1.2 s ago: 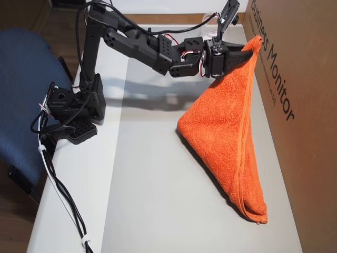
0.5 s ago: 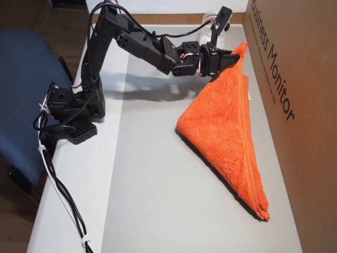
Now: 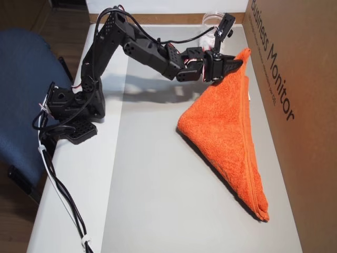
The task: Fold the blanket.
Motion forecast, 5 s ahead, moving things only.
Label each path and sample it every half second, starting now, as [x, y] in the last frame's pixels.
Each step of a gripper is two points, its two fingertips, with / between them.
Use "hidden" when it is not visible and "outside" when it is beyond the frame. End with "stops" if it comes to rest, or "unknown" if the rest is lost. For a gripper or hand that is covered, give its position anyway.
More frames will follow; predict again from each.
black gripper: [243, 62]/[242, 59] [246, 68]/[244, 65] [243, 76]/[241, 73] [245, 82]/[240, 73] [242, 77]/[236, 67] [239, 66]/[236, 60] [236, 55]/[236, 53] [239, 50]/[239, 49] [245, 49]/[245, 47] [244, 63]/[243, 62] [233, 74]/[233, 72]

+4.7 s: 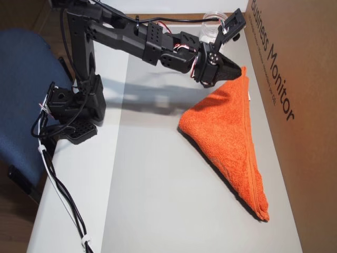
black gripper: [242, 74]/[241, 72] [227, 75]/[228, 72] [211, 68]/[211, 65] [194, 61]/[194, 58] [179, 57]/[179, 54] [173, 68]/[174, 66] [167, 79]/[168, 77] [156, 101]/[157, 98] [145, 113]/[146, 110] [134, 120]/[136, 117] [134, 120]/[136, 117]

